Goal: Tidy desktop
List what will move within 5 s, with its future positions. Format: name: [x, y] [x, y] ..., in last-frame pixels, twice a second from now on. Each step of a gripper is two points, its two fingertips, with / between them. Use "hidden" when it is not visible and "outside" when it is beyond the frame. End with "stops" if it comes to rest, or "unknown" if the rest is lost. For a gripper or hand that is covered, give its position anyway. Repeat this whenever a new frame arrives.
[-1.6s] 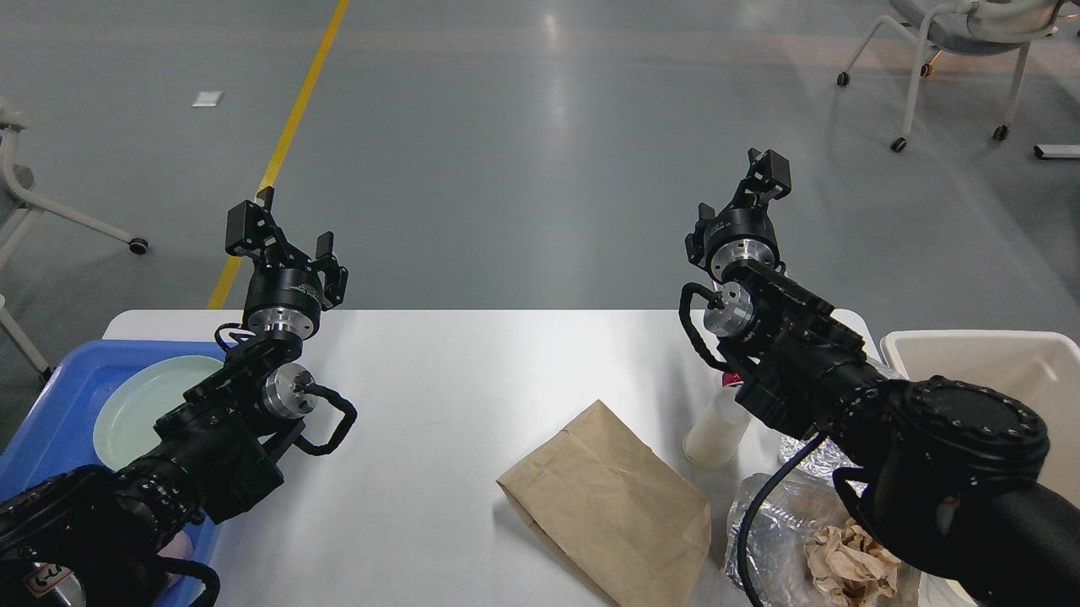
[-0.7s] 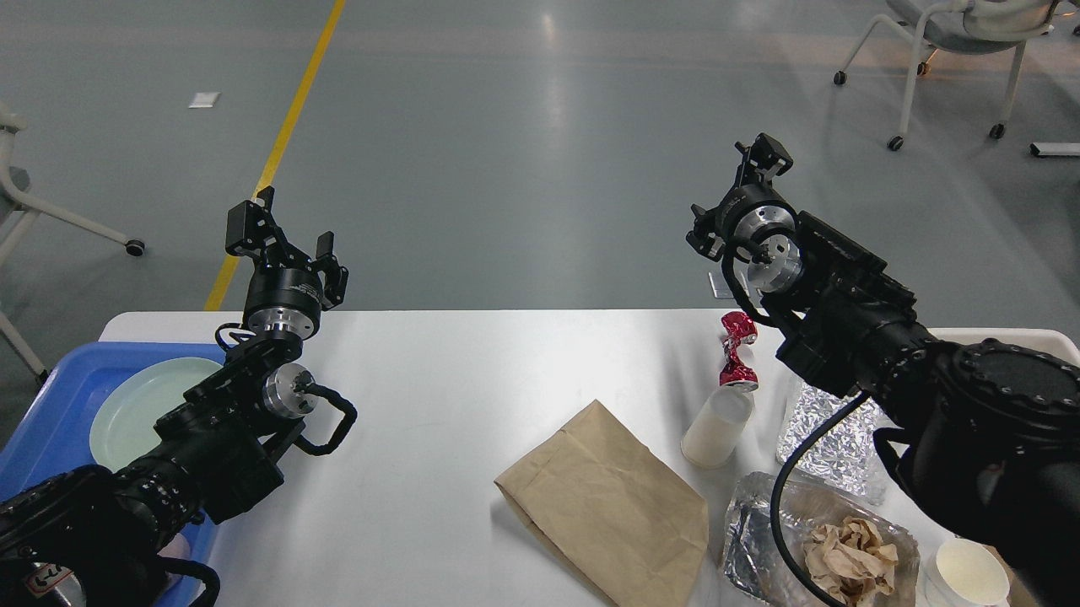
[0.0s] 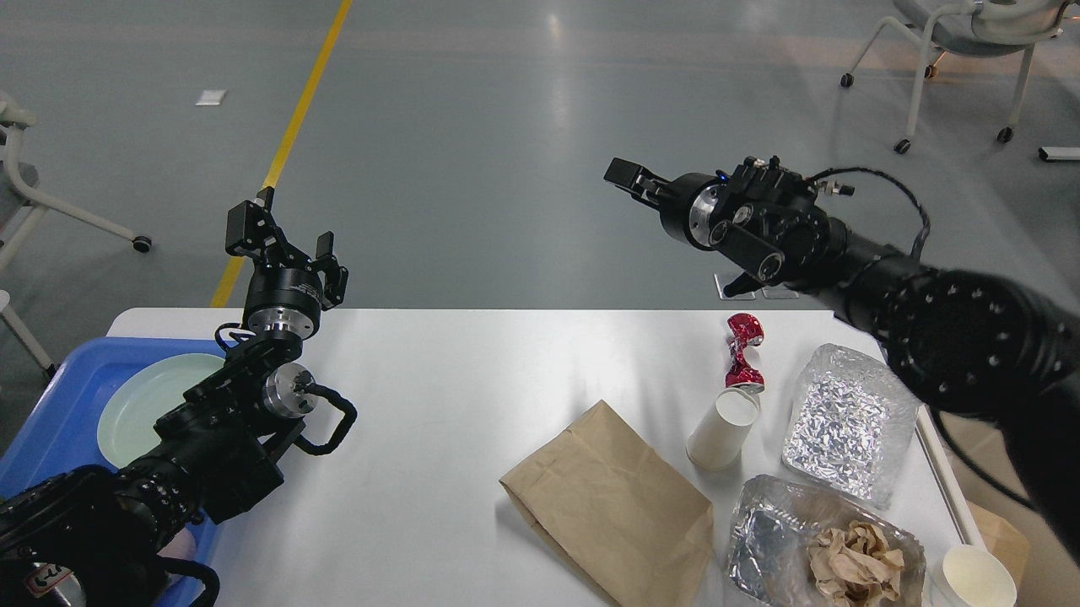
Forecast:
brown paper bag: [609, 504] [609, 504] [609, 504] [609, 504] [609, 504] [609, 504] [609, 504] [617, 489] [571, 367] [574, 214] [761, 190]
robot's right gripper: [612, 171]/[667, 196] [590, 230]/[664, 228] [508, 352]/[607, 334] [626, 319]/[700, 314] [703, 372]/[767, 364] [641, 428]/[705, 423] [633, 466]/[669, 460] [646, 466]/[646, 466] [648, 335]/[648, 335] [513, 77]/[513, 77] [808, 108]/[808, 108]

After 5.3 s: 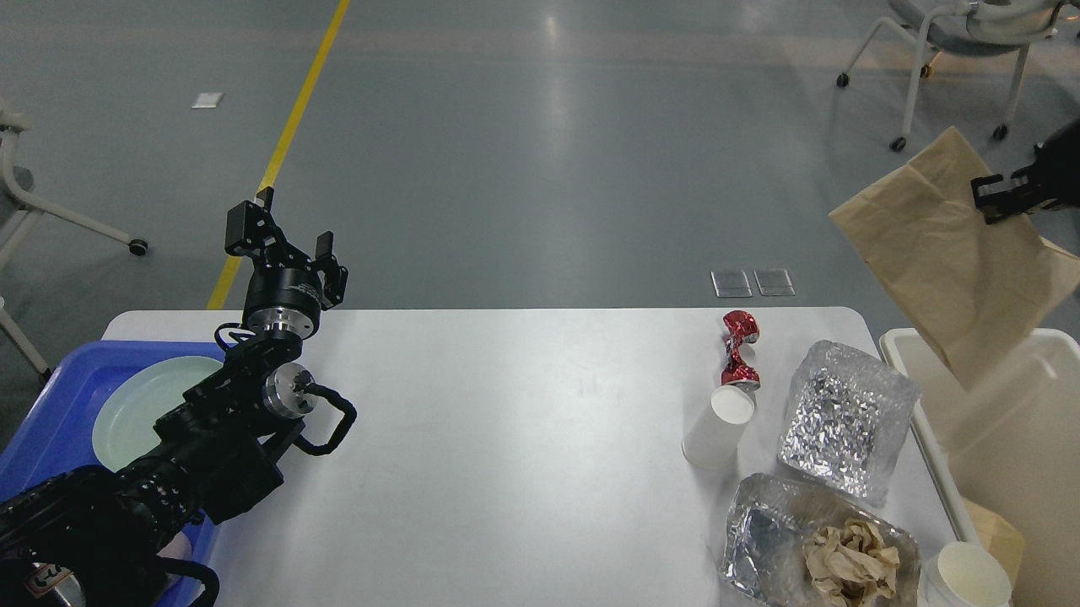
brown paper bag: [957, 253] [1017, 369] [979, 501] [979, 511] stops
crinkled silver foil sheet: [847, 422] [847, 422] [847, 422] [847, 422] [847, 422] [847, 422] [847, 422] [847, 422] [847, 423] [860, 384] [876, 311]
robot's right gripper: [981, 206]/[981, 206] [1042, 327]/outside [1004, 309]/outside [748, 194]/[829, 203] [603, 353]/[699, 346] [652, 381]/[732, 376] [712, 428]/[782, 414] [764, 426]/[829, 413] [770, 435]/[810, 425] [782, 448]/[788, 446] [804, 423]/[804, 423]

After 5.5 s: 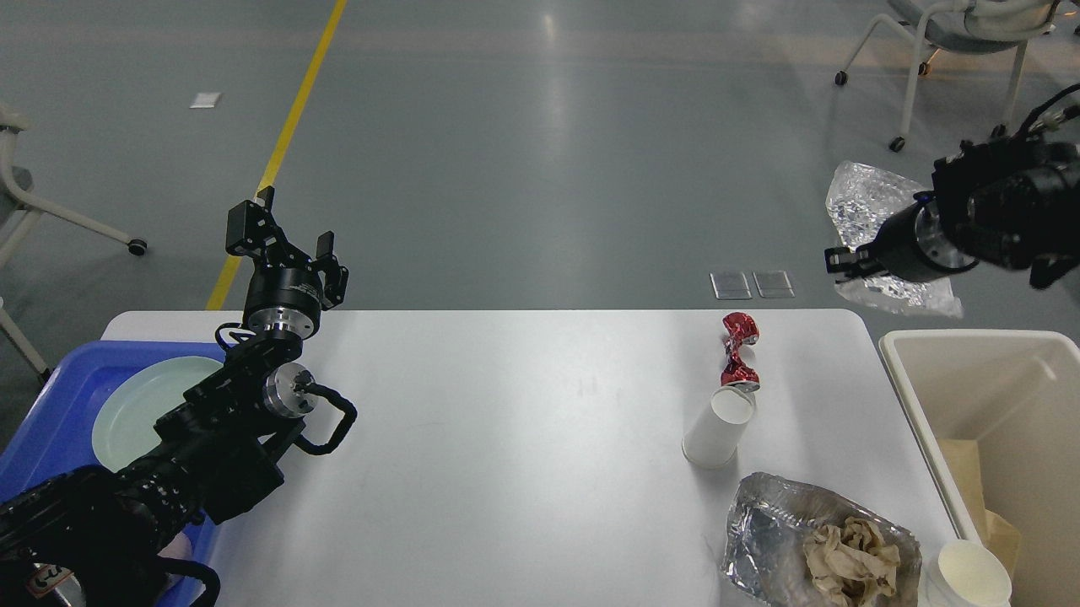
crinkled silver foil sheet: [891, 241] [851, 230] [814, 246] [894, 290] [982, 383] [945, 459] stops
robot's right gripper: [842, 275]/[842, 275] [734, 144]/[734, 144] [585, 143]/[585, 143] [876, 315]/[876, 315] [950, 412]/[1012, 390] [912, 341]/[980, 319] [661, 224]/[728, 212] [518, 387]/[600, 366] [642, 404]/[711, 383] [792, 422]/[854, 400] [927, 448]/[990, 415]

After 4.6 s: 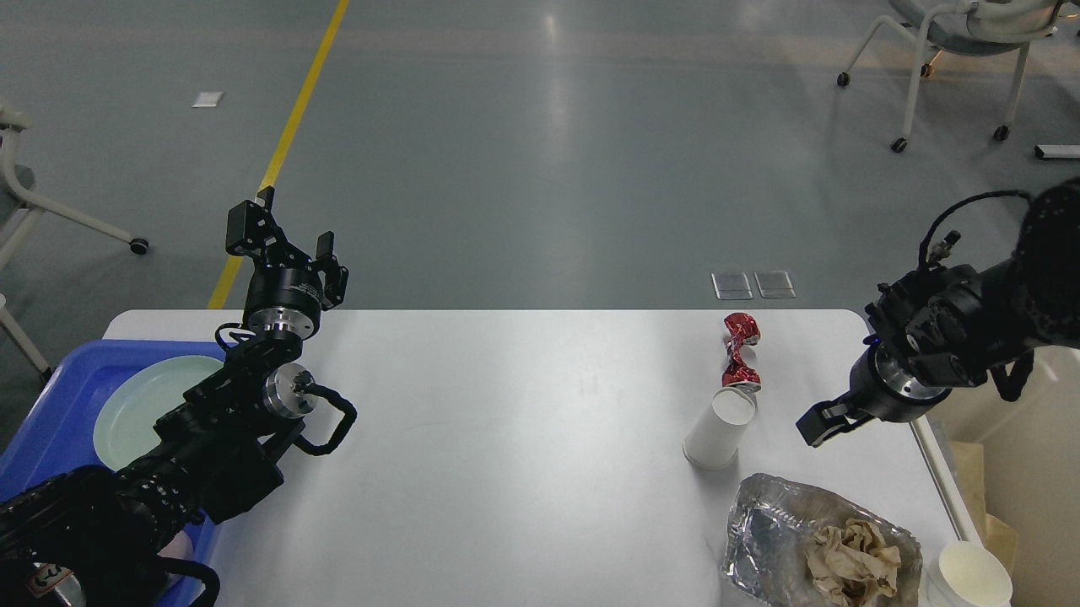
white paper cup with swirl print: [969, 580] [969, 580] [969, 580] [969, 576] [969, 540] [970, 504] [945, 410] [809, 207] [673, 108] [791, 242] [882, 362]
robot's right gripper: [809, 433]/[871, 410] [947, 454]/[1011, 420] [1024, 544]/outside [974, 561]/[1039, 536] [993, 588]/[993, 588] [984, 563]/[984, 563] [986, 427]/[986, 427] [819, 168]/[819, 168] [627, 96]/[627, 96] [832, 266]/[832, 266] [934, 382]/[961, 372]

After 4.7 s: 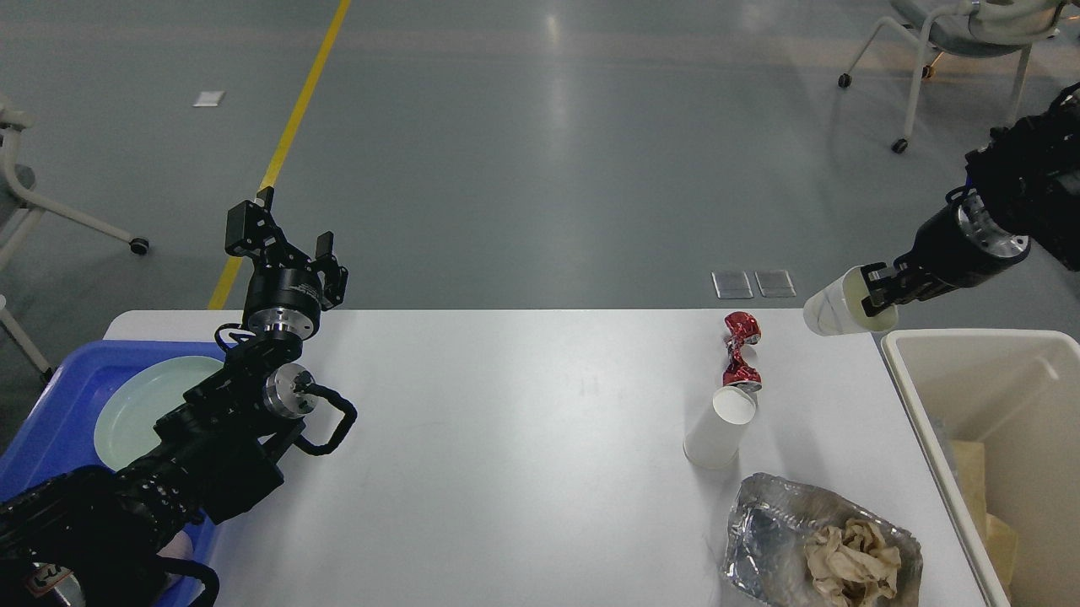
white paper cup with swirl print: [850, 302] [899, 395] [898, 430] [890, 430] [895, 421] [891, 409] [869, 387] [855, 370] [876, 397] [889, 410] [883, 404]
robot's right gripper: [873, 313]/[873, 313] [973, 392]/[1013, 373] [964, 376]/[1020, 354] [900, 413]/[952, 398] [877, 442]/[933, 427] [892, 469]/[950, 455] [858, 431]/[914, 419] [842, 380]/[897, 374] [857, 373]/[889, 370] [864, 395]/[888, 393] [860, 374]/[885, 371]

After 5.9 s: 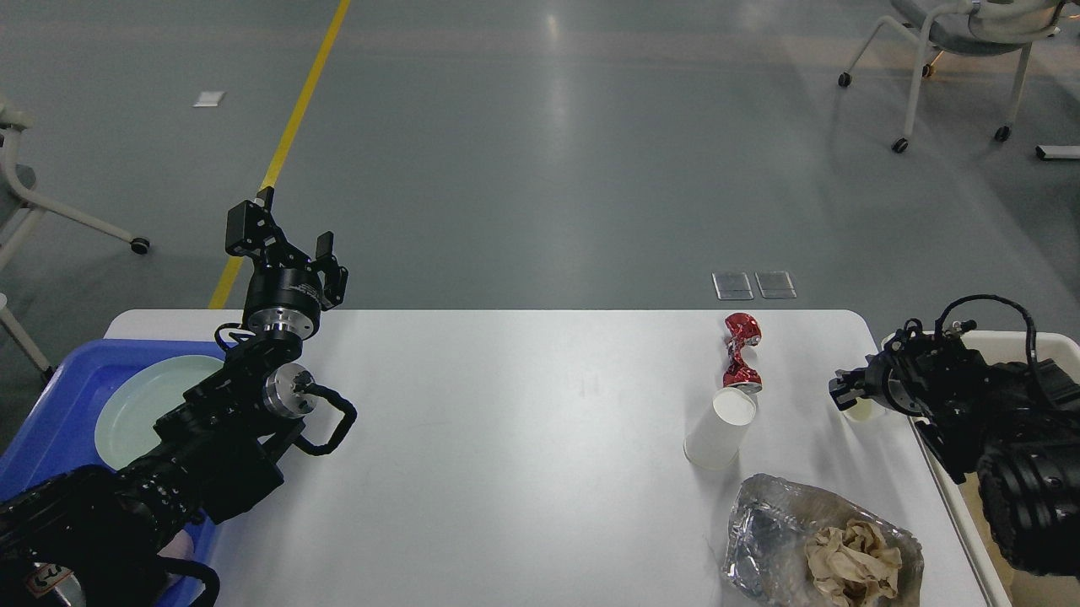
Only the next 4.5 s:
white paper cup with swirl print: [876, 393] [876, 394] [873, 391] [877, 388] [875, 367] [860, 284] [785, 181] [598, 10] [813, 223] [983, 418]
robot's right gripper: [842, 372]/[872, 357] [844, 379]/[871, 354] [861, 376]/[878, 357] [872, 370]/[872, 370] [876, 341]/[876, 341] [883, 232]/[883, 232] [798, 134]/[798, 134] outside [871, 241]/[871, 241] [972, 382]/[1019, 372]

